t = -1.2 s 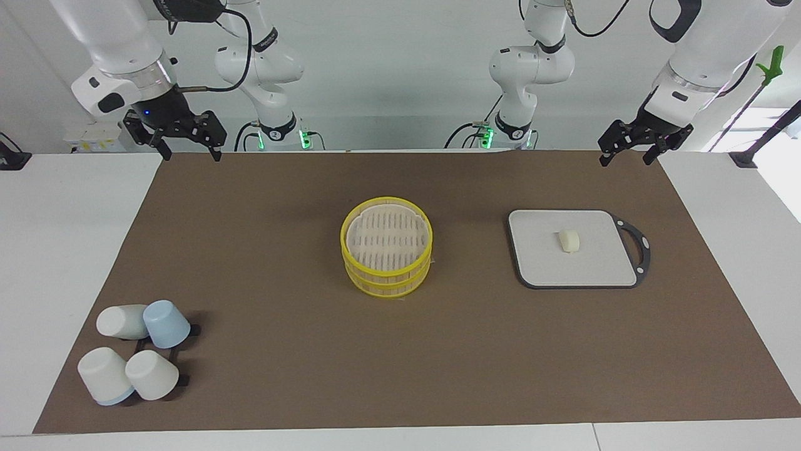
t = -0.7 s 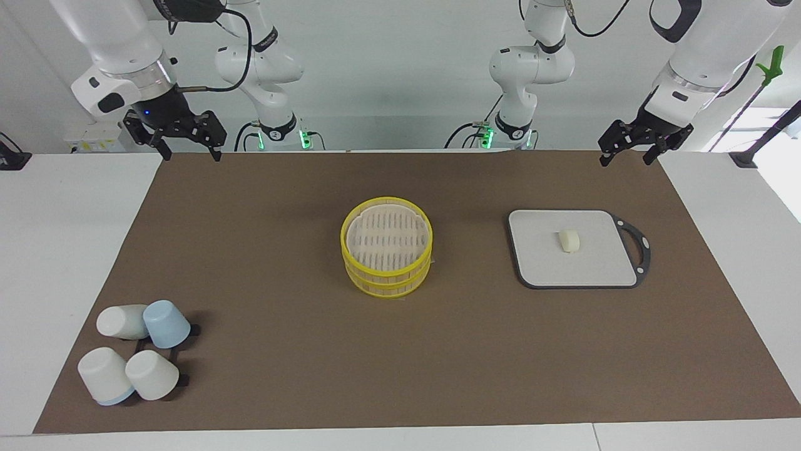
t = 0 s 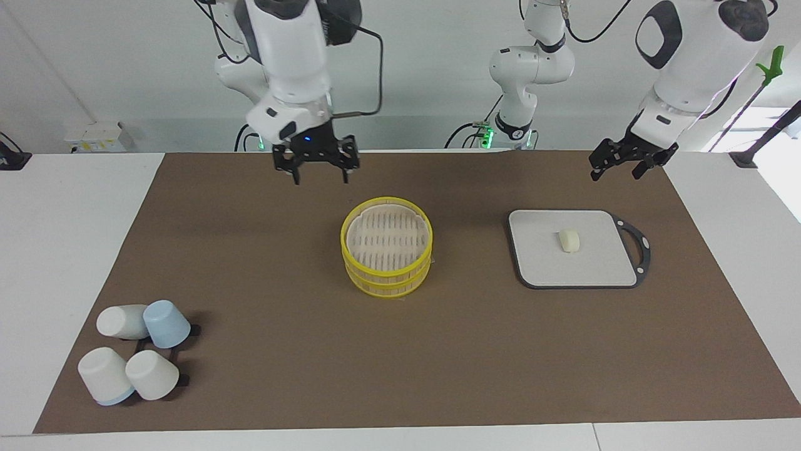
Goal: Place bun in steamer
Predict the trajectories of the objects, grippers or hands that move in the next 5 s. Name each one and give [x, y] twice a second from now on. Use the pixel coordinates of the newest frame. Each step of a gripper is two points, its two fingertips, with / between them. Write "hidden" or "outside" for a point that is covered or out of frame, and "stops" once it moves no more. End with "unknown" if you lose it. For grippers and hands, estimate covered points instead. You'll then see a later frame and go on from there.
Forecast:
yellow-rimmed steamer lid: [387, 238] [387, 238] [387, 238] [387, 238] [387, 238] [387, 238] [387, 238] [348, 230] [232, 211] [137, 207] [133, 217]
small white bun: [569, 241] [569, 241] [570, 241] [577, 237] [602, 213] [621, 186] [619, 187] [614, 188] [549, 203] [422, 233] [397, 251]
robot's left gripper: [596, 178]/[634, 176] [562, 225]/[594, 224] [554, 241]/[583, 240] [563, 240]/[572, 240] [597, 205]/[607, 205] [610, 184]/[622, 184] [609, 184]/[621, 185] [608, 184]/[620, 185] [538, 201]/[549, 199] [398, 241]/[408, 239] [385, 254]/[402, 250]
robot's right gripper: [300, 183]/[344, 182] [407, 246]/[445, 246] [425, 231]/[460, 228] [419, 225]/[453, 222] [419, 230]/[452, 226] [415, 231]/[449, 226] [419, 232]/[439, 228] [408, 226]/[412, 225] [274, 185]/[278, 184] [189, 179]/[193, 178] [188, 193]/[192, 192]

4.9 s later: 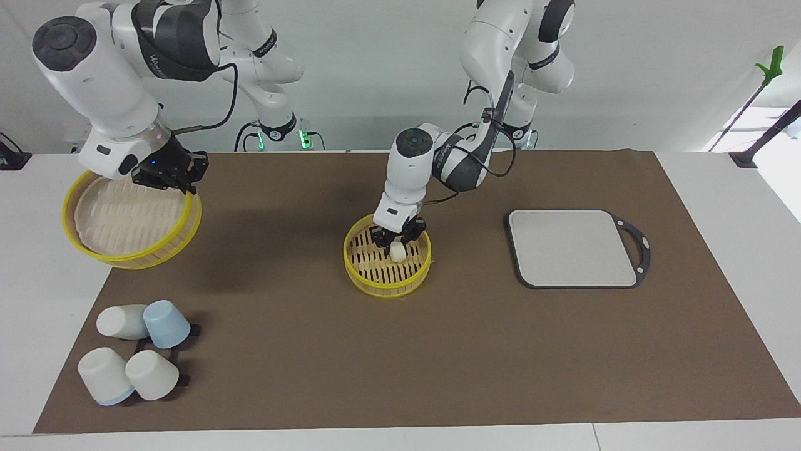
yellow-rimmed steamer lid: [131, 217] [141, 219] [249, 227] [368, 235] [388, 238] stops
robot's left gripper: [386, 253]/[399, 250] [382, 250]/[413, 242] [489, 208]/[524, 199] [606, 176]/[643, 172] [610, 173]/[649, 169] [605, 168]/[644, 167] [603, 169]/[642, 168] [608, 169]/[649, 168] stops
robot's right gripper: [189, 192]/[193, 191] [197, 197]/[201, 196] [357, 218]/[361, 217] [430, 229]/[433, 228] [429, 233]/[432, 232] [428, 233]/[431, 233] [422, 235]/[435, 233] [378, 217]/[417, 215] [211, 162]/[255, 163] [174, 161]/[220, 163] [162, 157]/[208, 161]

